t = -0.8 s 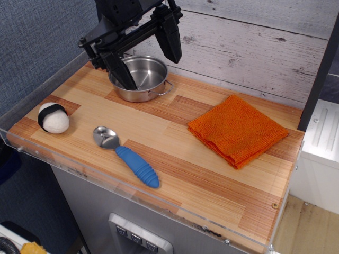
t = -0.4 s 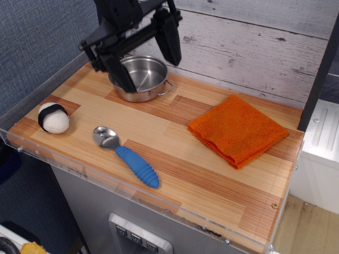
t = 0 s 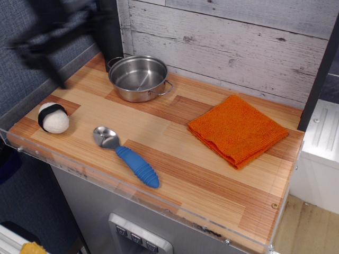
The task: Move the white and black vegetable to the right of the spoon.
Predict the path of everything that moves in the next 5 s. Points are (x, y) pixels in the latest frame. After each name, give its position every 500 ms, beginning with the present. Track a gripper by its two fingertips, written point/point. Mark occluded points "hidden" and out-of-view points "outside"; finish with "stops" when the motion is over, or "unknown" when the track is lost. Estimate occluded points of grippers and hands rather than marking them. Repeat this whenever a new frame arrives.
white sushi toy with black band: (53, 118) (53, 118) (53, 118) (53, 118) (54, 117) (55, 116) (51, 116) (59, 99) (79, 70) (149, 84) (206, 121)
black robot gripper: (64, 88)/(110, 61) (25, 91)/(65, 65) (16, 105)/(55, 82) (19, 116)/(56, 97) (31, 126)/(66, 108) (43, 130)/(71, 115) (45, 131)/(68, 119) (53, 118)/(77, 103) (74, 93)/(99, 76) (139, 104)/(169, 89) (192, 139)/(226, 129)

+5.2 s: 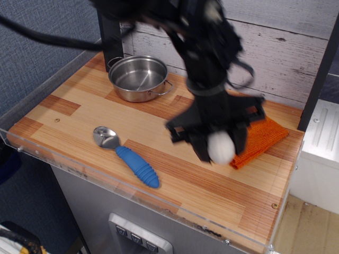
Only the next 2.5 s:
white sushi toy with black band: (220, 145) (229, 174) (231, 194) (223, 198) (212, 195) (212, 195)
black robot gripper: (206, 161)/(240, 154) (214, 188)/(247, 184) (213, 202)/(251, 198) (203, 191)/(250, 183) (204, 161)/(255, 148) (182, 123)/(233, 101)

